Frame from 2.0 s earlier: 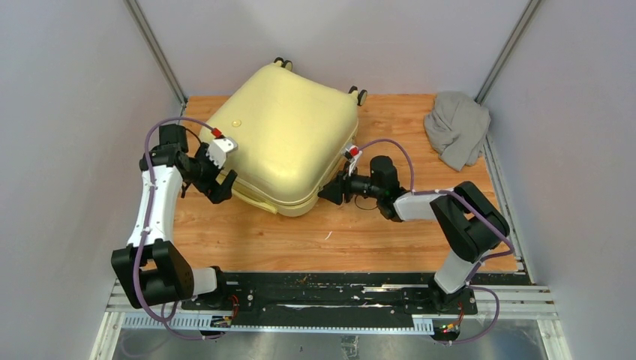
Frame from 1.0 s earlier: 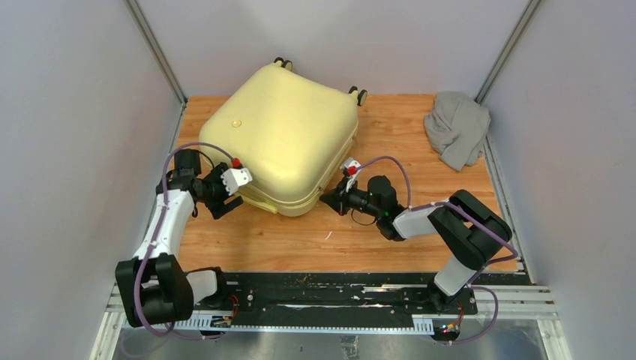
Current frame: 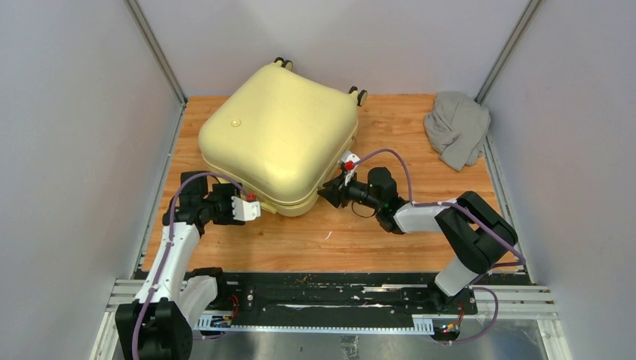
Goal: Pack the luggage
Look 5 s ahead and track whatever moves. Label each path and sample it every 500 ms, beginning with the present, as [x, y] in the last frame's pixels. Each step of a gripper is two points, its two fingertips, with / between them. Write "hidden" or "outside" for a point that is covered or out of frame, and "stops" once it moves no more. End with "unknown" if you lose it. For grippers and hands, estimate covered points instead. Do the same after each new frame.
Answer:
robot's left gripper: [234, 189]/[236, 210] [240, 195]/[240, 210] [244, 194]/[244, 203] [245, 199]/[245, 200] stops
robot's right gripper: [318, 191]/[322, 185] [318, 191]/[321, 187] [318, 191]/[318, 190] [315, 198]/[315, 198] [307, 211]/[307, 211] [318, 207]/[331, 193] [311, 198]/[318, 190] [313, 196]/[313, 196] [313, 198]/[313, 198] [305, 215]/[311, 206] [327, 202]/[339, 192]

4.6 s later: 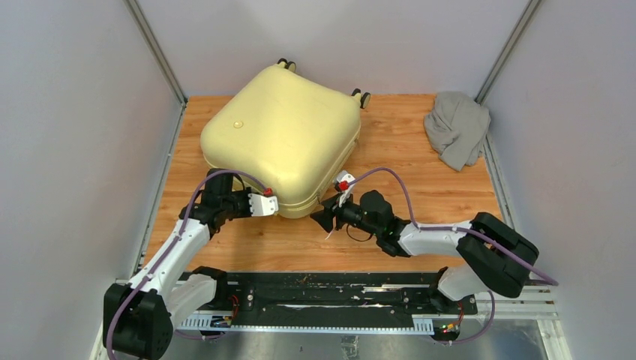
robot's left gripper: [248, 201]/[248, 201] [251, 195]/[251, 195] [251, 192]/[251, 192] [251, 188]/[251, 188] [252, 187]/[252, 187] [251, 185]/[251, 185] [250, 186]/[250, 186] [248, 182]/[248, 182] [209, 159]/[213, 163] [206, 177]/[211, 180] [213, 185]/[218, 188]
robot's right gripper: [311, 214]/[320, 203] [324, 204]/[335, 193] [317, 200]/[323, 193] [317, 199]/[321, 194] [318, 198]/[318, 198] [315, 203]/[315, 203] [315, 209]/[327, 199] [319, 208]/[329, 198] [313, 208]/[320, 200] [313, 204]/[315, 202] [314, 204]/[316, 202]

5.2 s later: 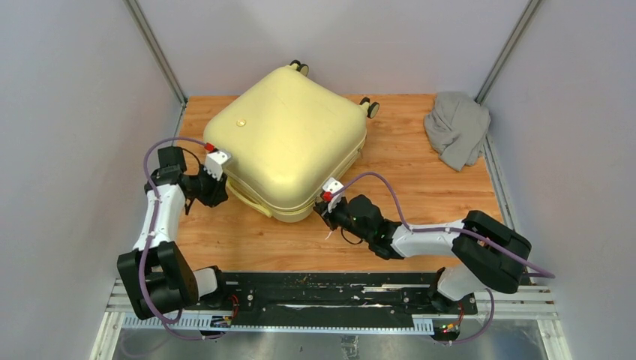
robot's left gripper: [224, 194]/[228, 197] [238, 209]/[240, 211] [242, 206]/[244, 208] [203, 174]/[207, 176] [188, 153]/[192, 153] [207, 139]/[211, 138] [219, 165]/[220, 165] [221, 183]/[222, 183] stops
robot's right gripper: [313, 207]/[315, 205] [301, 216]/[303, 214] [288, 222]/[291, 219] [327, 200]/[337, 195] [345, 185]/[351, 186] [354, 162]/[360, 164] [345, 147]/[349, 148] [346, 145]/[358, 146] [358, 175]/[369, 173] [343, 178]/[350, 171] [342, 176]/[343, 175]

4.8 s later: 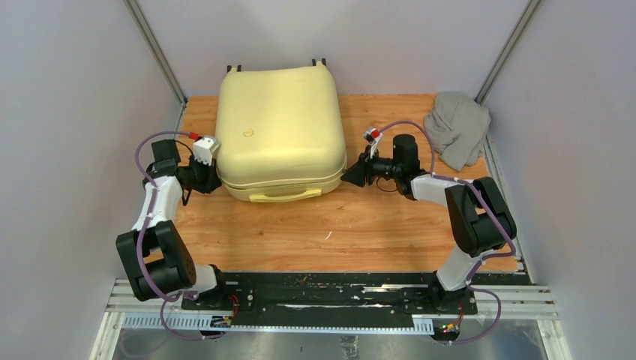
yellow hard-shell suitcase: [281, 133] [283, 132] [286, 131] [297, 131] [303, 132] [304, 132] [304, 132] [304, 132] [309, 136] [314, 141] [312, 145]
robot's left gripper: [222, 183]/[223, 183] [225, 182]/[226, 182] [226, 177]/[227, 178] [243, 183]/[244, 184] [256, 191]/[256, 191] [251, 180]/[256, 184] [228, 156]/[234, 158] [227, 148]/[232, 149] [244, 162]/[248, 164] [276, 195]/[279, 199] [257, 197]/[263, 211]
robot's right gripper: [341, 177]/[344, 172] [344, 175]/[345, 175] [334, 183]/[334, 183] [316, 189]/[316, 189] [280, 201]/[280, 201] [300, 203]/[310, 195] [368, 158]/[381, 159] [393, 128]/[403, 133] [359, 116]/[366, 120] [342, 104]/[347, 107] [364, 93]/[375, 97]

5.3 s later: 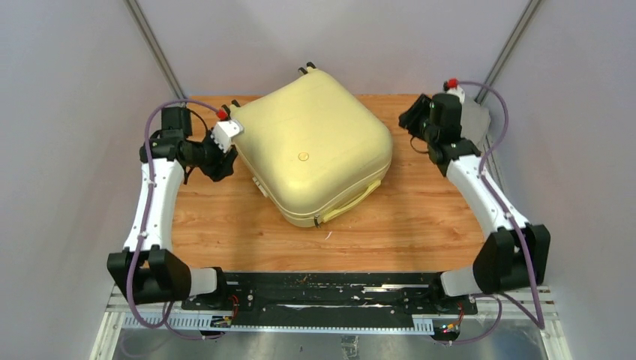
yellow hard-shell suitcase: [311, 145] [311, 145] [311, 145] [315, 147] [324, 145] [319, 138] [310, 133] stops
robot's left gripper: [225, 161]/[234, 172] [212, 142]/[224, 150] [210, 142]/[222, 151] [209, 142]/[222, 152] [206, 140]/[224, 159] [225, 127]/[236, 153] [230, 135]/[235, 158] [226, 139]/[229, 155] [222, 139]/[227, 153] [220, 129]/[226, 143] [225, 130]/[225, 130]
robot's right gripper: [401, 115]/[412, 122] [370, 188]/[379, 194] [357, 193]/[367, 199] [362, 199]/[362, 199] [394, 176]/[394, 176] [390, 156]/[390, 156] [375, 145]/[376, 145] [376, 153]/[386, 155] [378, 178]/[386, 178] [367, 182]/[376, 178] [363, 185]/[369, 181]

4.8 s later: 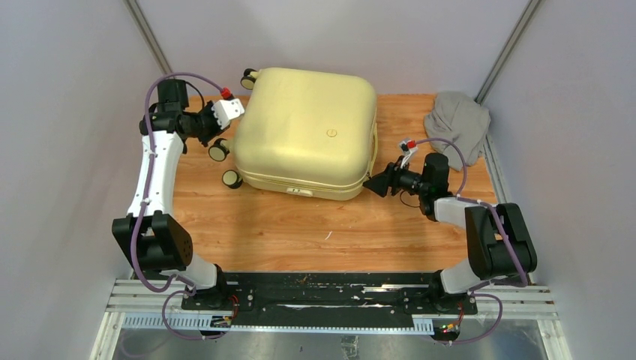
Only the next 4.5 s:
robot's left gripper: [225, 131]/[225, 131] [221, 134]/[227, 160] [230, 136]/[232, 159] [233, 140]/[233, 153] stops
robot's right gripper: [364, 183]/[372, 178] [363, 185]/[366, 183] [364, 185]/[365, 184] [367, 180]/[368, 179] [370, 176]/[371, 175] [364, 187]/[365, 186] [362, 195]/[372, 190] [375, 185]/[390, 180] [370, 176]/[378, 171] [370, 173]/[371, 172]

